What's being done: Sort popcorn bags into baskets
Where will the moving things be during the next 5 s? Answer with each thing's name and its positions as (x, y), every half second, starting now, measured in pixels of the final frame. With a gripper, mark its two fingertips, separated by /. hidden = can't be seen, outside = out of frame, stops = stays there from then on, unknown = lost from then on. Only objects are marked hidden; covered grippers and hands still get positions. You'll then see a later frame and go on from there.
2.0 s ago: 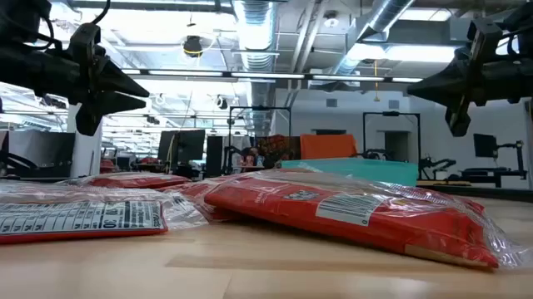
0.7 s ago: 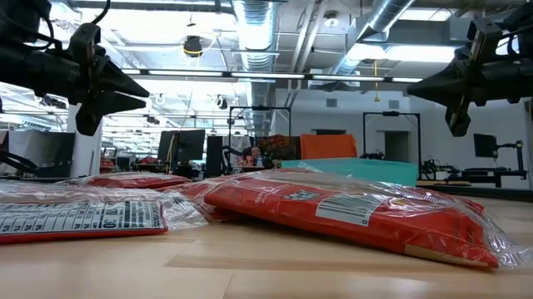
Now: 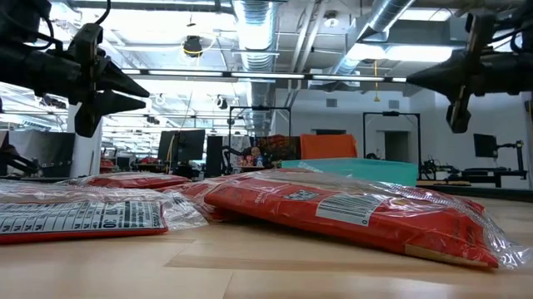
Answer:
red popcorn bag: (354, 217) (354, 217) (354, 217) (354, 217) (354, 193) (354, 133) (351, 91) (341, 125) (366, 152) hidden hidden
robot's left gripper: (146, 102)/(148, 94) (146, 99)/(148, 88) (151, 71)/(150, 55) (150, 91)/(150, 55) (145, 110)/(150, 75) (144, 114)/(149, 79) (144, 114)/(149, 79) (144, 114)/(150, 81) (143, 115)/(151, 83) (143, 115)/(151, 83) (144, 114)/(149, 79)
robot's right gripper: (407, 78)/(406, 82) (412, 27)/(410, 31) (403, 56)/(404, 70) (391, 142)/(397, 185) (351, 193)/(354, 225) (363, 203)/(363, 203) (349, 67)/(349, 67) (357, 120)/(357, 120) (372, 148)/(372, 149) (367, 149)/(372, 150) (307, 107)/(312, 116)

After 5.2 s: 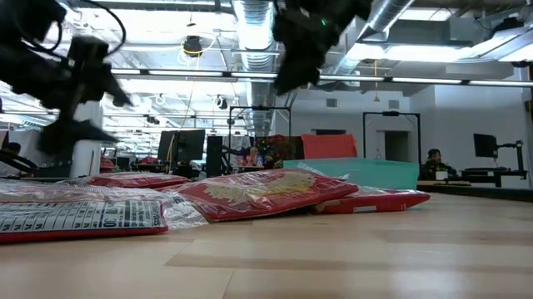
red popcorn bag: (133, 181) (133, 181) (133, 181) (143, 174) (177, 120) (204, 45) (203, 38) (204, 41) (255, 72) (321, 112) (349, 142)
robot's left gripper: (121, 139)/(134, 107) (86, 167)/(114, 144) (93, 197)/(119, 173) (121, 175)/(122, 175) (171, 101)/(171, 101) (186, 34)/(186, 34) (185, 36)/(185, 36) (185, 36)/(185, 36) (185, 46)/(186, 23) (184, 60)/(187, 29) (183, 62)/(187, 32)
robot's right gripper: (276, 89)/(279, 97) (266, 93)/(274, 104) (268, 95)/(274, 105) (267, 95)/(274, 105) (246, 72)/(258, 91) (231, 42)/(241, 69) (225, 22)/(229, 44) (227, 31)/(227, 32) (253, 57)/(253, 58) (338, 102)/(339, 102) (347, 130)/(347, 131)

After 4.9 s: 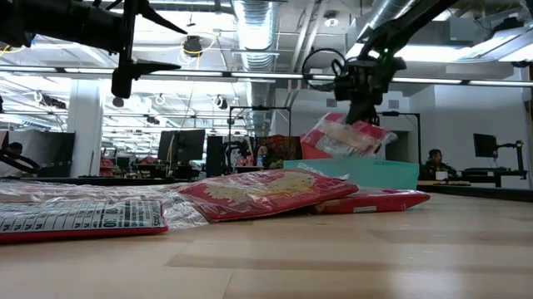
red popcorn bag: (348, 137) (351, 158) (354, 167) hidden hidden hidden hidden hidden hidden hidden hidden
red popcorn bag: (162, 190) (162, 190) (162, 190) (162, 190) (164, 190) (167, 188) (171, 161) (199, 84) (200, 58) (205, 59) (209, 61)
red popcorn bag: (279, 184) (279, 184) (279, 184) (279, 184) (282, 184) (297, 185) (305, 186) stops
red popcorn bag: (263, 195) (263, 195) (263, 195) (263, 195) (266, 196) (279, 197) (290, 199) stops
red popcorn bag: (369, 200) (369, 200) (369, 200) (369, 200) (373, 200) (392, 201) (399, 201) stops
robot's left gripper: (183, 63)/(187, 32) (182, 65)/(187, 35) (179, 77)/(186, 47) (155, 127)/(171, 104) (130, 191)/(153, 176) (153, 220)/(159, 216) (181, 154)/(182, 154) (185, 66)/(185, 66) (185, 52)/(185, 52) (185, 54)/(185, 53) (189, 60)/(190, 59)
robot's right gripper: (348, 124)/(348, 124) (348, 151)/(348, 153) (342, 154)/(345, 163) (348, 159)/(351, 163) (344, 145)/(346, 150) (339, 143)/(342, 148) (312, 96)/(315, 105) (272, 41)/(280, 68) (226, 31)/(232, 63) (216, 45)/(220, 66) (225, 57)/(225, 59)

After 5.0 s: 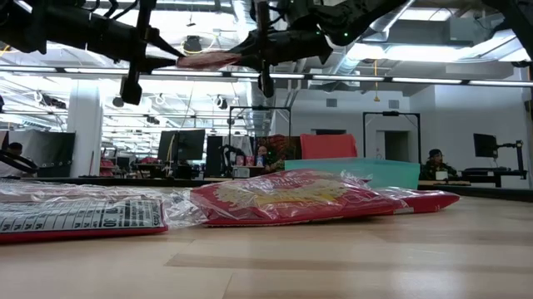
red popcorn bag: (209, 61) (300, 91) (367, 125) (372, 145) (375, 159) (375, 164) hidden hidden hidden hidden hidden
red popcorn bag: (305, 186) (305, 186) (305, 186) (305, 186) (305, 186) (305, 186) (305, 186) (305, 186) (305, 186) (304, 181) (292, 125)
red popcorn bag: (290, 199) (290, 199) (290, 199) (290, 199) (290, 199) (290, 199) (290, 199) (290, 199) (290, 199) (295, 200) (299, 203)
robot's left gripper: (189, 60)/(190, 59) (188, 67)/(191, 53) (187, 72)/(190, 57) (185, 75)/(190, 61) (184, 80)/(189, 66) (183, 81)/(188, 67) (186, 92)/(192, 78) (220, 121)/(228, 103) (277, 168)/(289, 156) (276, 206)/(281, 198) (286, 140)/(287, 140)
robot's right gripper: (225, 57)/(225, 59) (304, 85)/(304, 86) (370, 116)/(371, 117) (373, 140)/(374, 141) (375, 154)/(375, 155) (378, 163)/(380, 166) (373, 154)/(379, 159) (341, 113)/(346, 120) (339, 89)/(342, 96) (345, 62)/(348, 70) (347, 27)/(350, 37)

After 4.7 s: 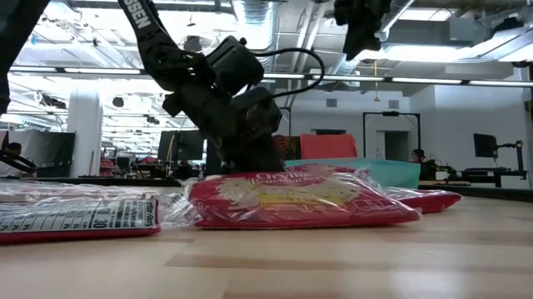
red popcorn bag: (303, 178) (285, 90) (271, 20) (273, 26) (274, 30) (274, 31) (290, 30) (323, 88) (349, 138) (348, 153) (346, 163)
robot's left gripper: (276, 201)/(277, 200) (281, 80)/(281, 80) (263, 26)/(263, 26) (263, 32)/(263, 31) (263, 34)/(263, 34) (263, 36)/(263, 35) (264, 36)/(268, 23) (262, 49)/(270, 23) (261, 52)/(269, 26) (259, 56)/(268, 31) (243, 87)/(255, 66)
robot's right gripper: (346, 53)/(350, 61) (347, 18)/(351, 30) (301, 28)/(306, 49) (301, 26)/(305, 47) (301, 17)/(304, 39) (286, 28)/(288, 38) (298, 32)/(299, 33) (346, 89)/(346, 90) (354, 132)/(354, 132) (349, 153)/(350, 157) (345, 135)/(351, 147)

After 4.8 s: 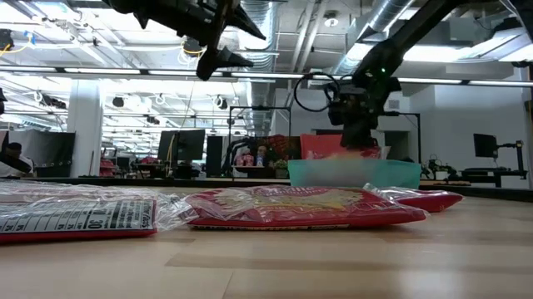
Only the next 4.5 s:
red popcorn bag: hidden hidden hidden (275, 190) (272, 144) (265, 91) (257, 38) (256, 21) (278, 27) (333, 78)
robot's left gripper: (256, 64)/(266, 40) (231, 116)/(246, 97) (241, 196)/(261, 178) (251, 221)/(257, 217) (262, 158)/(262, 158) (244, 38)/(244, 38) (239, 19)/(239, 19) (239, 22)/(239, 20) (241, 21)/(244, 9) (234, 53)/(245, 27)
robot's right gripper: (343, 146)/(347, 158) (348, 117)/(353, 128) (350, 90)/(354, 101) (351, 81)/(354, 92) (345, 44)/(347, 56) (320, 2)/(324, 24) (273, 7)/(278, 34) (271, 18)/(272, 23) (283, 18)/(283, 19) (350, 77)/(351, 77)

